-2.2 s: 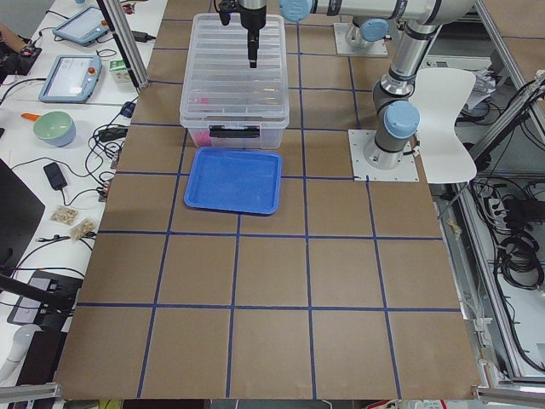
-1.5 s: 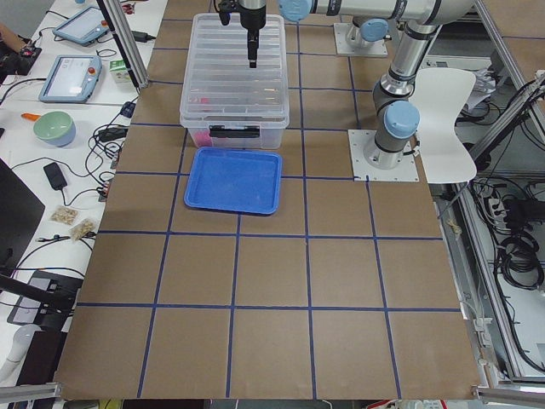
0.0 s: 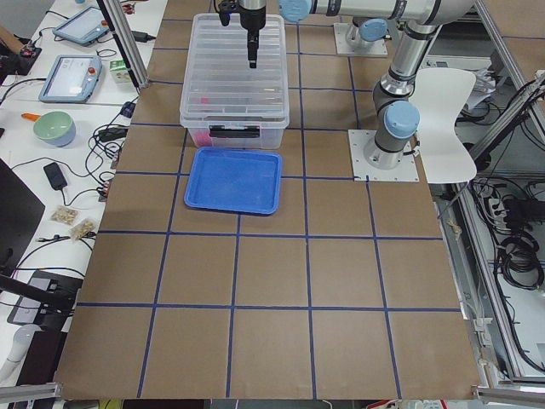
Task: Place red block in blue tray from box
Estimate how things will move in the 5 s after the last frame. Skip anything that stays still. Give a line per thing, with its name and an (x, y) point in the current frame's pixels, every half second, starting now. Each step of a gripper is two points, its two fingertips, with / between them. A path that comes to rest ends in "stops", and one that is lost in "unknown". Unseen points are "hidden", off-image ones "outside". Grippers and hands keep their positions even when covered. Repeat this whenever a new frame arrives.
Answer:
clear plastic box lid: (236, 66) (236, 66) (236, 64) (236, 62) (237, 53) (237, 44) (238, 37) (238, 32) stops
robot's left gripper: (253, 69)/(255, 52) (253, 69)/(255, 52) (253, 69)/(255, 52) (253, 69)/(254, 52) (253, 69)/(254, 52) (253, 69)/(255, 52) (253, 69)/(254, 52) (253, 69)/(254, 52) (252, 78)/(253, 61) (250, 91)/(251, 75) (253, 105)/(253, 89)
robot's right gripper: (253, 8)/outside (245, 16)/(247, 5) (243, 20)/(246, 9) (241, 17)/(244, 6) (241, 9)/outside (242, 3)/outside outside outside outside outside outside

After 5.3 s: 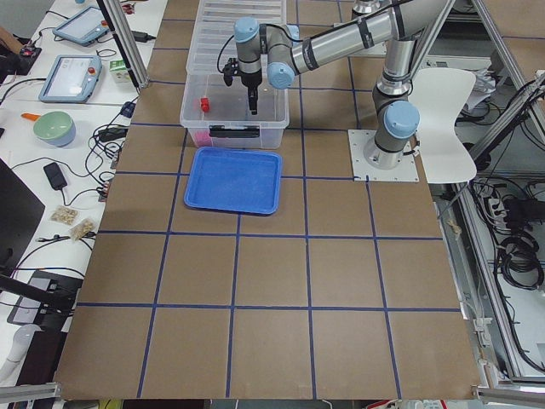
red block: hidden hidden hidden hidden hidden hidden (249, 112) (242, 109) (240, 129) (239, 153) (239, 177)
robot's left gripper: (255, 114)/(256, 98) (257, 123)/(258, 108) (258, 129)/(259, 114) (257, 133)/(258, 118) (256, 129)/(256, 123) (253, 119)/(254, 113) (250, 100)/(251, 94) (242, 105)/(243, 99) (240, 149)/(243, 142) (238, 177)/(240, 169) (238, 186)/(240, 179)

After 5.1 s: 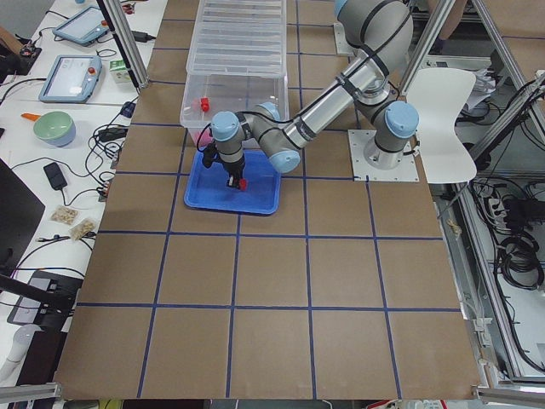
clear plastic box lid: (238, 30) (238, 30) (238, 34) (238, 39) (237, 46) (237, 55) (236, 62) (235, 67) stops
robot's left gripper: (238, 188)/(240, 180) (235, 190)/(239, 174) (233, 166)/(240, 146) (236, 128)/(244, 110) (243, 95)/(248, 78) (247, 80)/(252, 64) (250, 75)/(254, 60) (250, 71)/(253, 55) stops
robot's right gripper: outside outside outside outside (247, 3)/outside (246, 10)/outside (246, 16)/(250, 4) (246, 18)/(251, 6) (245, 13)/(250, 1) outside outside

